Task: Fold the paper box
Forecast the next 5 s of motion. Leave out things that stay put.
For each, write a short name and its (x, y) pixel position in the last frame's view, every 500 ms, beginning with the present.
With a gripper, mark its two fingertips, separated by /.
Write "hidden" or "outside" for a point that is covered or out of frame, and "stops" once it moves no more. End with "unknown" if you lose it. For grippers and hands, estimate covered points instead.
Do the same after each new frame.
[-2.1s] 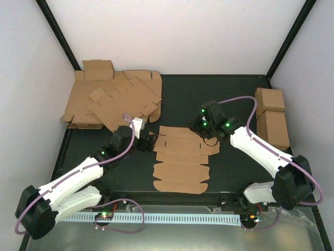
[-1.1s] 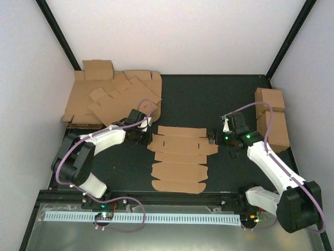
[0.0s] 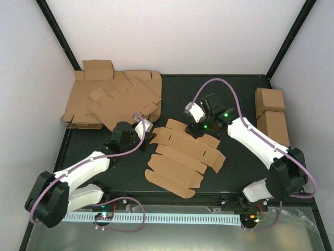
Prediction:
brown cardboard box blank: (183, 157) (181, 158) (178, 160) (177, 161) (177, 162) (176, 162) (172, 164) (170, 163) (170, 159) (172, 157) (175, 155)
robot's left gripper: (155, 134)/(155, 135) (155, 134)/(155, 135) (152, 134)/(153, 135) (138, 132)/(146, 134) (139, 130)/(146, 131) (138, 126)/(147, 131) (150, 131)/(157, 138) (155, 127)/(162, 138) (162, 126)/(165, 133) (162, 128)/(166, 138) (165, 135)/(165, 136)
robot's right gripper: (186, 132)/(196, 122) (188, 133)/(193, 128) (186, 136)/(186, 136) (183, 136)/(184, 135) (182, 138)/(183, 137) (181, 137)/(181, 137) (176, 138)/(176, 138) (172, 137)/(173, 137) (173, 135)/(173, 134) (176, 135)/(176, 134) (177, 136)/(177, 135)

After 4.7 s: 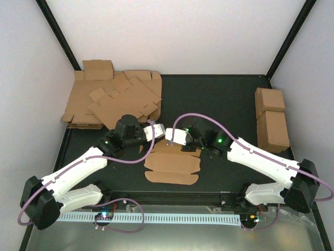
brown cardboard box blank: (173, 156) (176, 155) (176, 153) (177, 151) (177, 150) (178, 149) (181, 147) (181, 147) (182, 147) (181, 147) (181, 150)
robot's left gripper: (164, 131)/(166, 137) (162, 137)/(162, 137) (157, 138)/(157, 138) (155, 140)/(155, 141) (153, 140)/(153, 140) (154, 139)/(154, 140) (154, 139)/(154, 139) (155, 138)/(156, 138) stops
robot's right gripper: (177, 136)/(177, 135) (175, 136)/(178, 126) (184, 141)/(195, 130) (183, 154)/(191, 151) (192, 144)/(197, 144) (190, 138)/(194, 139) (192, 132)/(198, 131) (196, 133)/(205, 128) (194, 134)/(203, 128) (191, 135)/(198, 129) (190, 137)/(194, 134)

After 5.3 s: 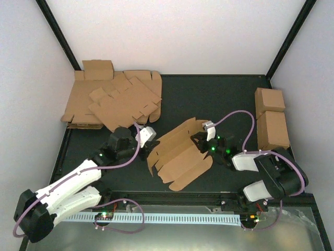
brown cardboard box blank: (181, 153) (182, 156) (183, 158) (184, 159) (184, 160) (183, 162) (184, 162) (188, 157) (192, 155) stops
robot's left gripper: (159, 142)/(159, 142) (164, 149)/(164, 149) (161, 145)/(161, 145) (160, 146)/(160, 146) (159, 145)/(159, 146) (159, 146)/(160, 146) (160, 147)/(161, 147) (165, 141)/(165, 141) (167, 146)/(167, 146) (166, 145)/(166, 145) (167, 142)/(167, 143)
robot's right gripper: (191, 138)/(194, 136) (190, 140)/(193, 138) (193, 143)/(202, 140) (190, 143)/(200, 141) (189, 143)/(194, 142) (189, 149)/(192, 148) (192, 147)/(193, 147) (193, 137)/(193, 137) (192, 135)/(195, 134) (197, 139)/(199, 138) (195, 156)/(195, 156)

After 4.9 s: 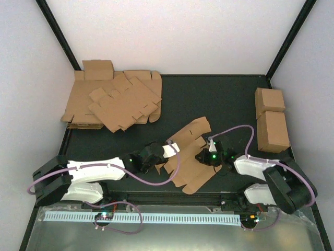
robot's left gripper: (167, 142)/(167, 143) (171, 148)/(171, 148) (173, 147)/(174, 147) (173, 146)/(173, 147) (173, 147)/(173, 147) (168, 142)/(177, 160) (164, 119)/(181, 128) (174, 132)/(185, 139) (176, 137)/(184, 142) stops
robot's right gripper: (196, 157)/(196, 157) (192, 151)/(192, 151) (193, 147)/(195, 148) (192, 136)/(196, 139) (188, 132)/(189, 135) (188, 132)/(188, 133) (188, 133)/(188, 133) (188, 133)/(188, 134) (188, 133)/(188, 134) (188, 135)/(189, 137) (193, 138)/(197, 142)

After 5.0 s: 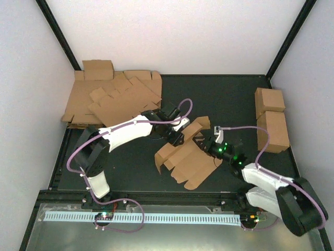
brown cardboard box blank: (188, 154) (186, 153) (186, 153) (186, 154) (186, 154) (187, 154) (187, 156) (187, 157) (189, 159) (191, 161) (193, 163)
robot's left gripper: (176, 138)/(183, 143) (174, 136)/(180, 141) (174, 137)/(181, 143) (174, 140)/(181, 145) (174, 140)/(180, 146) (174, 141)/(181, 146) (175, 141)/(182, 147) (175, 145)/(181, 151) (176, 148)/(183, 153) (177, 150)/(184, 155) (179, 153)/(186, 158)
robot's right gripper: (193, 138)/(198, 142) (200, 159)/(201, 159) (196, 156)/(196, 156) (200, 141)/(202, 142) (203, 136)/(203, 136) (200, 135)/(200, 135) (196, 142)/(196, 142) (192, 144)/(192, 144) (192, 145)/(192, 145) (195, 145)/(195, 145) (194, 148)/(194, 148)

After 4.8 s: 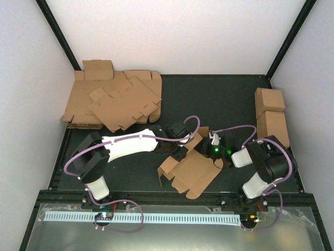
brown cardboard box blank: (192, 163) (194, 163) (191, 161) (187, 158) (184, 157) (186, 161) (187, 165) (185, 164) (185, 165) (184, 165) (181, 164)
robot's left gripper: (178, 152)/(185, 157) (180, 154)/(187, 159) (174, 151)/(182, 156) (172, 142)/(179, 147) (172, 146)/(179, 151) (176, 148)/(183, 154) (176, 152)/(183, 158) (175, 150)/(182, 156) (176, 150)/(182, 156) (175, 149)/(181, 155) (173, 148)/(179, 155)
robot's right gripper: (195, 148)/(195, 148) (194, 148)/(194, 148) (188, 145)/(188, 145) (192, 145)/(192, 145) (200, 131)/(201, 131) (193, 131)/(193, 131) (191, 139)/(192, 139) (199, 135)/(201, 135) (202, 132)/(211, 130) (196, 130)/(204, 127) (196, 133)/(197, 133)

